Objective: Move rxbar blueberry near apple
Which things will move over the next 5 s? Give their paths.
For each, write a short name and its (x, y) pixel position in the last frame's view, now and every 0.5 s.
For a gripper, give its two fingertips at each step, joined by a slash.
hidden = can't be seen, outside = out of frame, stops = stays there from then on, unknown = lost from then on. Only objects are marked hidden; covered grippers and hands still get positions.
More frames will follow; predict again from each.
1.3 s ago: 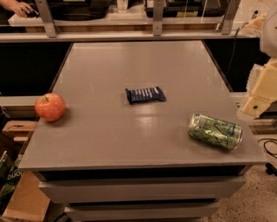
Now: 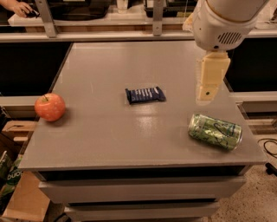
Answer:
cream two-finger robot gripper: (203, 103)/(201, 82) (192, 103)/(189, 83) (182, 103)/(177, 84) (165, 106)/(159, 87) (154, 112)/(148, 91) (147, 118)/(142, 96) (140, 124)/(135, 101) (140, 120)/(136, 101) (139, 116)/(136, 102) (138, 111)/(135, 100) (135, 104)/(131, 93)

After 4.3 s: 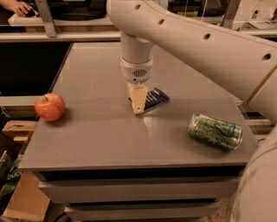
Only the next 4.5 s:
dark blue RXBAR snack bar: (149, 100) (145, 93) (141, 86) (135, 82) (125, 84) (114, 86) (102, 91) (92, 97) (85, 101) (85, 100)
cream two-finger robot gripper: (138, 113)/(136, 102) (136, 107)/(132, 95) (133, 100)/(129, 89) (128, 96)/(124, 85) (119, 98)/(114, 86) (109, 101)/(103, 89) (98, 108)/(92, 96) (90, 115)/(84, 102) (84, 119)/(77, 106) (83, 117)/(77, 105)

